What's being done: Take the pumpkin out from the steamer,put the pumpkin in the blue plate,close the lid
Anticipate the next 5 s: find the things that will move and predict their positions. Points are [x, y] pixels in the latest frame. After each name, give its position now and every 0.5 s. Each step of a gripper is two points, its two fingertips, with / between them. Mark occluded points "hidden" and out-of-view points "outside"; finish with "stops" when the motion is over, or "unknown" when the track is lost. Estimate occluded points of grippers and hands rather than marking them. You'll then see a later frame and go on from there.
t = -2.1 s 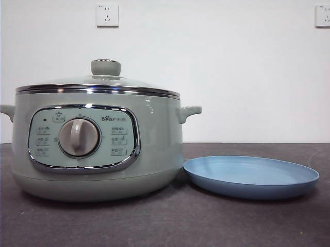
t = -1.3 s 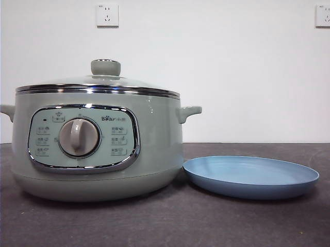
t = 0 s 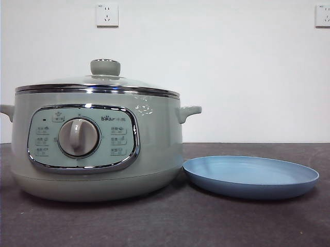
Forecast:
glass steamer lid: [98, 82] [98, 82] [98, 82] [98, 82] [98, 82] [98, 82] [98, 82] [98, 82] [98, 82] [95, 69] [89, 39]
left gripper: outside outside outside outside outside [83, 19]/[111, 1] [93, 57]/[124, 45] [96, 75]/[127, 68] [96, 75]/[121, 72] [93, 60]/[118, 57] [86, 26]/[110, 23]

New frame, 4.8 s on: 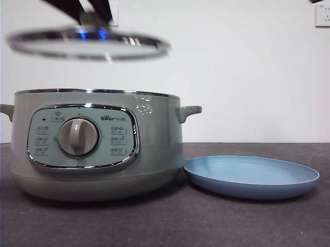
glass steamer lid: [89, 39] hidden hidden hidden hidden hidden hidden hidden hidden hidden [64, 1]
orange pumpkin: hidden hidden hidden hidden hidden [197, 10] [280, 25] [279, 104] [257, 156] [256, 161] [255, 163]
right gripper: [276, 0]/[310, 2] [194, 0]/[233, 18] [112, 18]/[159, 41] [85, 97]/[133, 108] [86, 130]/[127, 136] [156, 33]/[194, 42] [254, 28]/[300, 26] [253, 107]/[303, 101] [231, 157]/[277, 153] [227, 155]/[271, 154] [227, 100]/[269, 107]

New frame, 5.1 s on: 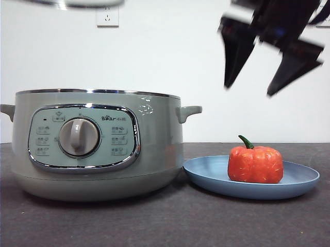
glass steamer lid: [64, 1] [81, 43] [100, 83] stops
left gripper: outside [77, 30]/[102, 26] [98, 75]/[122, 73] [96, 74]/[120, 71] [59, 58]/[88, 47] outside [19, 56]/[24, 50] [20, 57]/[24, 51] outside outside outside
right gripper: [227, 88]/[269, 96] [258, 8]/[302, 25] [271, 0]/[314, 11] [274, 0]/[315, 11] [320, 0]/[326, 18] outside [298, 35]/[301, 41] [300, 37]/[303, 43] [301, 39]/[304, 45] stops

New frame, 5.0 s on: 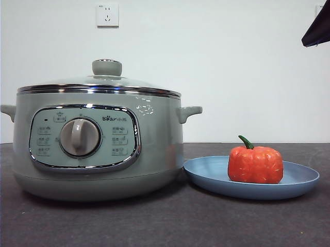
right gripper: [302, 40]/[305, 47] [315, 44]/[318, 50] outside outside outside outside outside outside outside outside outside

